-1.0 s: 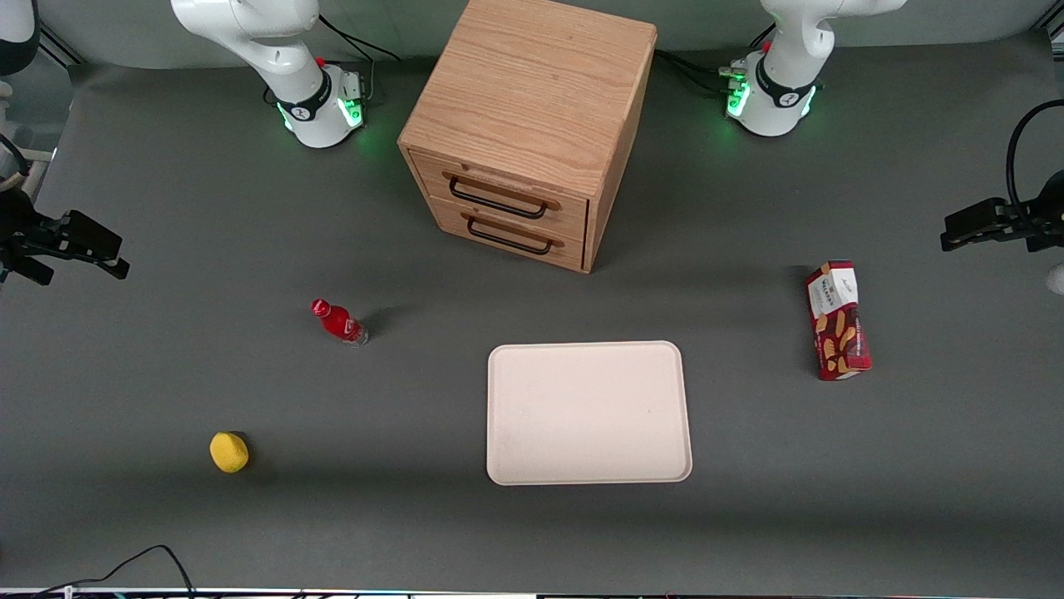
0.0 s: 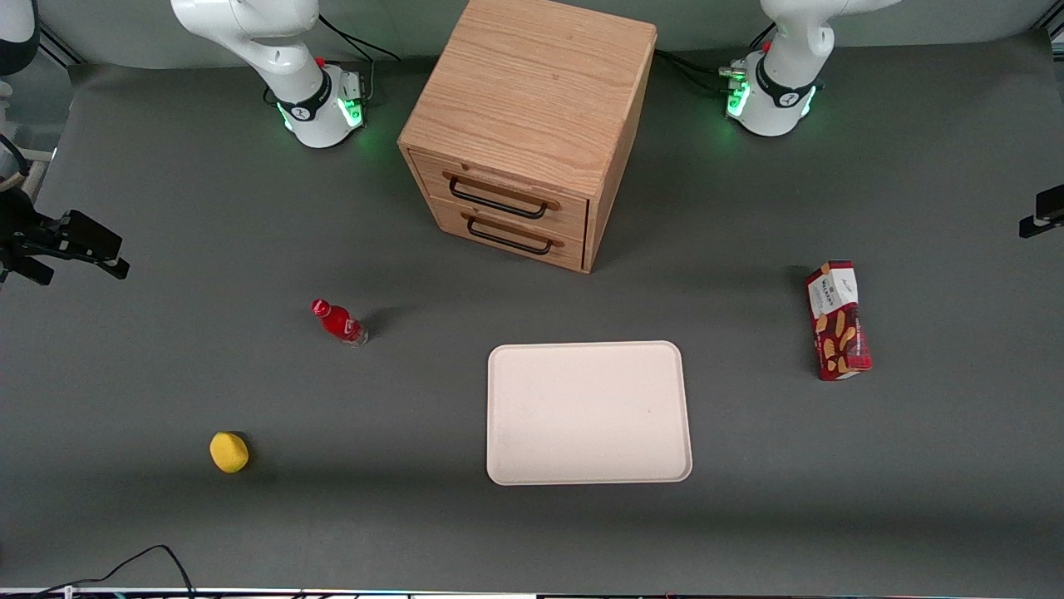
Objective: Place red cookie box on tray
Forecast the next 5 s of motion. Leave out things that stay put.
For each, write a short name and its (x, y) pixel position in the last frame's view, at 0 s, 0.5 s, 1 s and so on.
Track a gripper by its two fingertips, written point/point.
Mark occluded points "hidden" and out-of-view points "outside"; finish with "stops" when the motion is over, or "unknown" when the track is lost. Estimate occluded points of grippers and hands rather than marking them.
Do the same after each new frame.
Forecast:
red cookie box: (838, 321) (838, 321) (838, 321) (838, 321) (838, 321) (838, 321) (838, 321) (837, 321) (834, 321) (756, 335) (671, 353)
gripper: (1022, 231)/outside (989, 237)/outside (936, 229)/(1014, 241) (956, 261)/(1032, 270) (901, 319)/(961, 326) (852, 327)/(902, 333) (834, 334)/(880, 339) (835, 331)/(851, 332) (842, 330)/(846, 330) (736, 348)/(740, 348) (672, 363)/(676, 363)

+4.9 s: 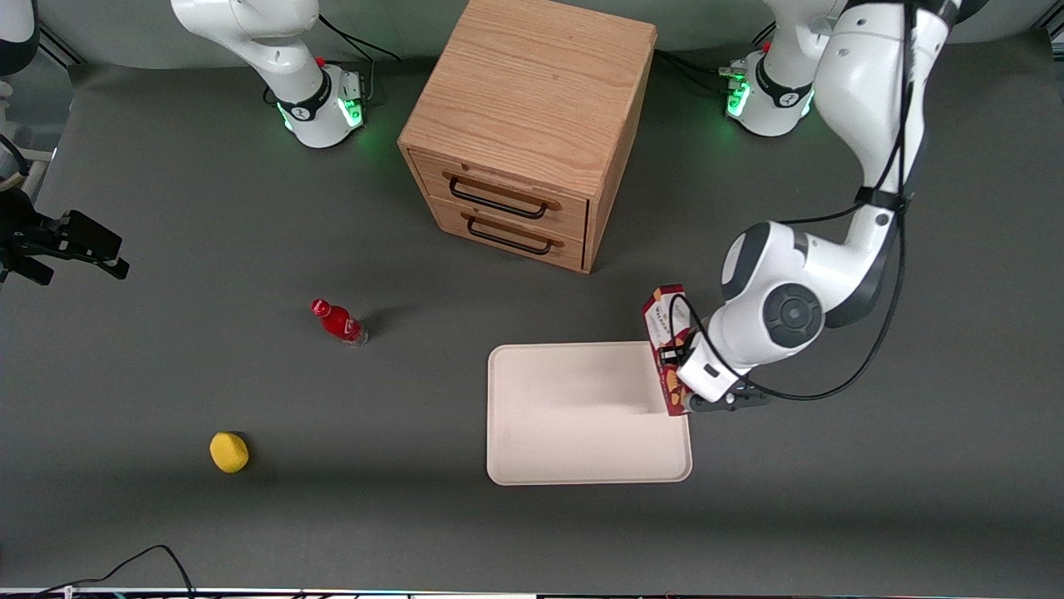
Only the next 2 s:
red cookie box: (672, 349) (670, 380) (669, 388) stops
gripper: (675, 361)/(679, 360) (671, 392)/(675, 391) (671, 402)/(675, 402) (663, 402)/(667, 402) (660, 402)/(697, 404)

